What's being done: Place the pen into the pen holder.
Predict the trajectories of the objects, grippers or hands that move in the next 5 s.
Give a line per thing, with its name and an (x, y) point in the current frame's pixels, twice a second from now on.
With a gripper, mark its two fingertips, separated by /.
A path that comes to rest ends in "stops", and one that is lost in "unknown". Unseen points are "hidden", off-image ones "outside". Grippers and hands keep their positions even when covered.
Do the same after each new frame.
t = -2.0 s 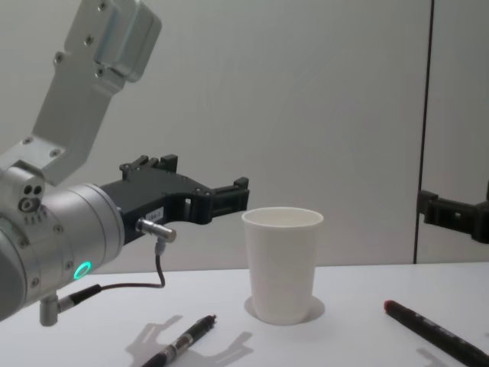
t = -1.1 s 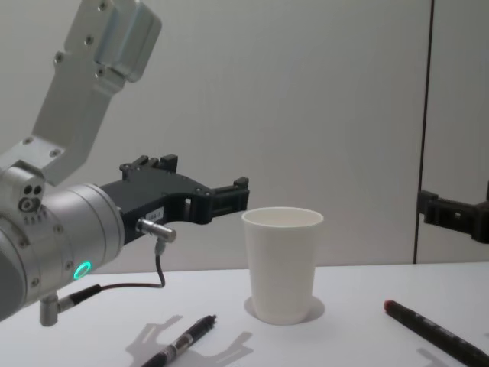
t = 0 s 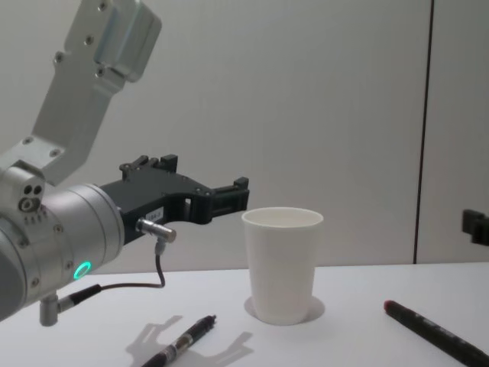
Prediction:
right gripper: (467, 224)/(487, 212) (482, 228)/(487, 216) (471, 242)/(487, 229) (442, 266)/(487, 252) (425, 292)/(487, 277) (402, 309)/(468, 291) (393, 321)/(458, 304) (384, 333)/(449, 316) (380, 334)/(443, 318) (380, 334)/(434, 320) (384, 334)/(428, 322)

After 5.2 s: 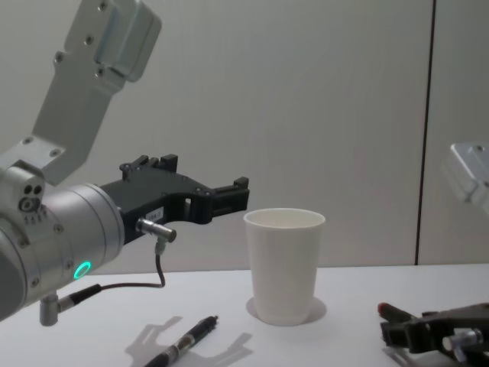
black marker with red ends: (436, 339) (431, 340) (431, 341) (430, 341) (430, 336) (425, 306) (417, 251) (404, 183) (374, 119) (337, 113) (300, 121)
right gripper: (385, 333)/(426, 322) (390, 334)/(424, 323) (394, 334)/(422, 324) (399, 333)/(421, 325) (401, 326)/(419, 318) (396, 296)/(412, 287) (387, 240)/(405, 230) (376, 171)/(394, 161) (349, 105)/(367, 95) (314, 99)/(333, 90) (279, 108)/(296, 99)

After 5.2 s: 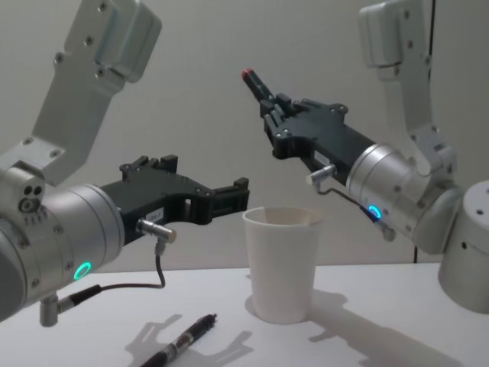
black marker with red ends: (285, 125) (277, 137) (270, 149) (266, 176) (267, 227) (266, 241) (265, 245) stops
right gripper: (264, 112)/(282, 103) (257, 123)/(274, 115) (249, 135)/(267, 127) (241, 144)/(263, 135) (232, 150)/(265, 137) (244, 143)/(287, 128) (261, 133)/(315, 116) (285, 137)/(344, 120) (315, 149)/(374, 134) (355, 167)/(418, 155) (393, 186)/(460, 174)

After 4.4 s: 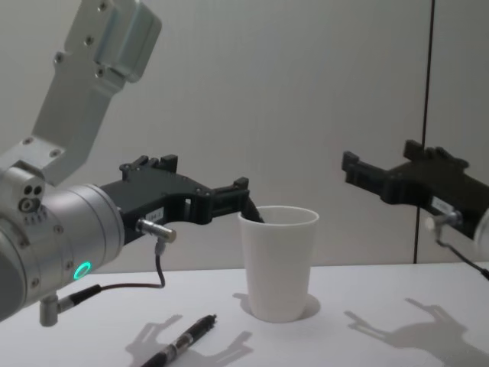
left gripper: (172, 164)/(244, 193) (172, 164)/(244, 193) (172, 164)/(244, 193) (172, 164)/(244, 193) (164, 181)/(235, 208) (154, 203)/(225, 226) (143, 224)/(215, 245) (138, 266)/(209, 286) (133, 299)/(204, 319) (132, 319)/(203, 338) (131, 328)/(201, 347)
right gripper: (348, 164)/(410, 151) (386, 182)/(452, 170) (415, 199)/(483, 187) (422, 204)/(487, 192) stops

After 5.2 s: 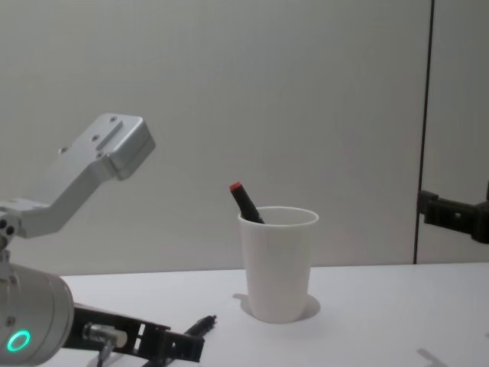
black and silver ballpoint pen: (172, 351) (172, 351) (172, 351) (172, 351) (172, 351) (172, 351) (172, 351) (170, 352) (169, 345) (162, 300) (151, 225)
left gripper: (130, 330)/(199, 349) (130, 335)/(199, 354) (133, 341)/(203, 359) (136, 345)/(204, 363) (138, 348)/(204, 365) (142, 349)/(202, 365) (151, 352)/(187, 362) (162, 356)/(172, 359) (161, 348)/(171, 351) (156, 300)/(166, 304) (146, 225)/(156, 228)

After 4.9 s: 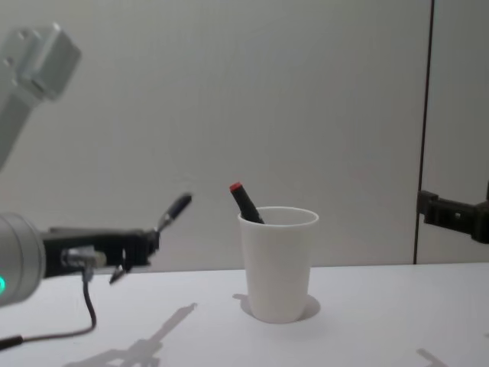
black and silver ballpoint pen: (151, 239) (151, 171) (193, 124) (262, 111) (305, 120) (319, 128) (324, 131) stops
left gripper: (146, 238)/(156, 242) (145, 172)/(155, 176) (185, 127)/(196, 131) (252, 116)/(263, 120) (294, 124)/(305, 129) (307, 132)/(319, 136) (312, 135)/(323, 140) stops
right gripper: (423, 205)/(487, 193) (423, 205)/(487, 193) (423, 205)/(487, 193) (423, 205)/(487, 193) (423, 205)/(487, 193) (423, 205)/(487, 193) (422, 202)/(487, 191) (417, 190)/(484, 184) (413, 177)/(480, 176) (401, 143)/(458, 162) (390, 109)/(437, 148)

